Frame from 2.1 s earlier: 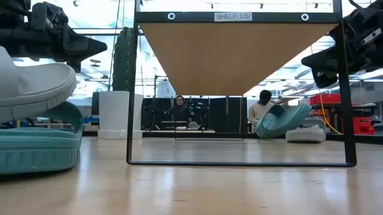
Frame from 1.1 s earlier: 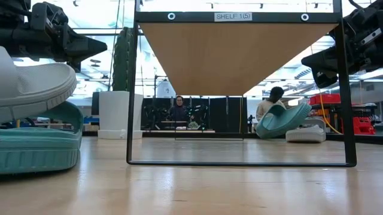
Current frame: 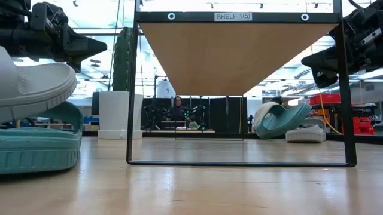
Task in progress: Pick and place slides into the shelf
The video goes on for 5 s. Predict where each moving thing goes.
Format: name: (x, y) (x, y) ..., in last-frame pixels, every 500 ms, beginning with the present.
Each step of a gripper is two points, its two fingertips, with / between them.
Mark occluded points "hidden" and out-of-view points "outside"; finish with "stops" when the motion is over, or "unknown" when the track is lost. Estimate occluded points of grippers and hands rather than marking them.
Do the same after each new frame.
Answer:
robot's left gripper: (106, 47)/(106, 46) (106, 47)/(106, 45) (106, 47)/(106, 45) (106, 52)/(106, 51) (105, 63)/(105, 62) (105, 63)/(105, 62) (103, 54)/(103, 52) (104, 24)/(103, 21) outside outside outside
robot's right gripper: (299, 62)/(298, 63) (299, 62)/(298, 63) (299, 62)/(298, 63) (299, 62)/(298, 63) (301, 58)/(300, 59) (293, 63)/(292, 65) (289, 46)/(289, 48) (294, 6)/(294, 7) (275, 10)/(276, 13) (289, 24)/(291, 26) (296, 30)/(298, 32)

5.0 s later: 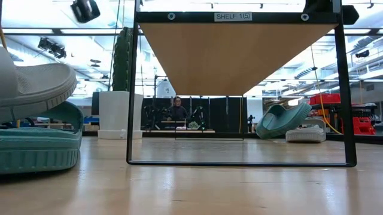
robot's left gripper: outside (64, 16)/(62, 9) (51, 53)/(44, 32) (27, 64)/(10, 26) (49, 72)/(36, 32) (55, 86)/(35, 52) (43, 84)/(17, 45) (65, 84)/(44, 50) (74, 91)/(52, 57) (61, 102)/(36, 67) (58, 90)/(51, 81)

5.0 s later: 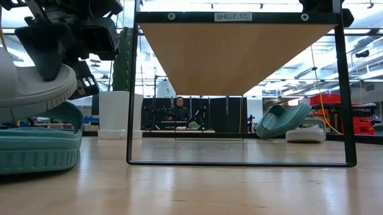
white slide sandal: (29, 90) (27, 79) (21, 47) (14, 1) hidden hidden hidden hidden hidden (218, 5) (207, 9)
robot's left gripper: (58, 90)/(51, 81) (54, 77)/(49, 67) (48, 45)/(42, 34) outside outside outside outside outside outside outside (175, 12)/(176, 9)
robot's right gripper: (295, 36)/(296, 37) (295, 36)/(296, 37) (295, 36)/(296, 37) (298, 34)/(299, 35) (307, 32)/(308, 33) (311, 30)/(312, 32) (319, 27)/(319, 28) outside outside outside outside

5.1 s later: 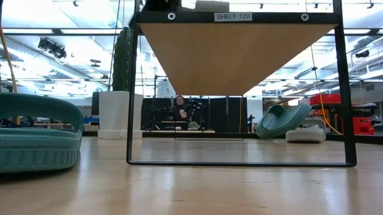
white slide sandal: (205, 10) hidden hidden hidden hidden hidden hidden hidden hidden (182, 73) (181, 77)
robot's left gripper: (177, 18)/(179, 15) (177, 40)/(179, 38) (169, 47)/(171, 45) (165, 52)/(166, 50) (170, 56)/(172, 53) (168, 57)/(170, 55) (162, 59)/(164, 57) (160, 60)/(166, 56) (158, 61)/(168, 55) (156, 65)/(171, 56) (152, 73)/(171, 62)

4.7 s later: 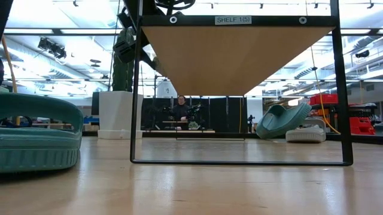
white slide sandal: (182, 73) (181, 79) (180, 80) stops
robot's left gripper: (155, 68)/(171, 58) (151, 76)/(171, 64) (150, 75)/(172, 62) (150, 72)/(172, 58) (149, 73)/(172, 58) (153, 52)/(176, 33) (143, 12)/outside outside (38, 1)/outside (2, 16)/outside (1, 22)/outside
robot's right gripper: outside outside outside outside outside outside outside outside (341, 16)/(341, 17) (311, 40)/(313, 41) (289, 62)/(292, 63)

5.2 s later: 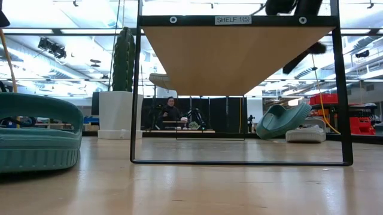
teal slide sandal: (282, 121) (282, 121) (282, 121) (282, 121) (282, 121) (282, 121) (281, 121) (270, 120) (258, 121) stops
robot's left gripper: (4, 25)/outside (43, 39)/(82, 15) (58, 44)/(97, 28) (58, 45)/(98, 29) (58, 45)/(98, 29) (57, 45)/(96, 29) stops
robot's right gripper: (282, 74)/(284, 75) (280, 97)/(282, 98) (286, 108)/(288, 108) (293, 114)/(293, 114) (298, 114)/(299, 114) (298, 113)/(304, 112) (305, 121)/(311, 120) (287, 115)/(293, 114) (294, 113)/(299, 111) (303, 118)/(308, 116) (304, 120)/(308, 118)

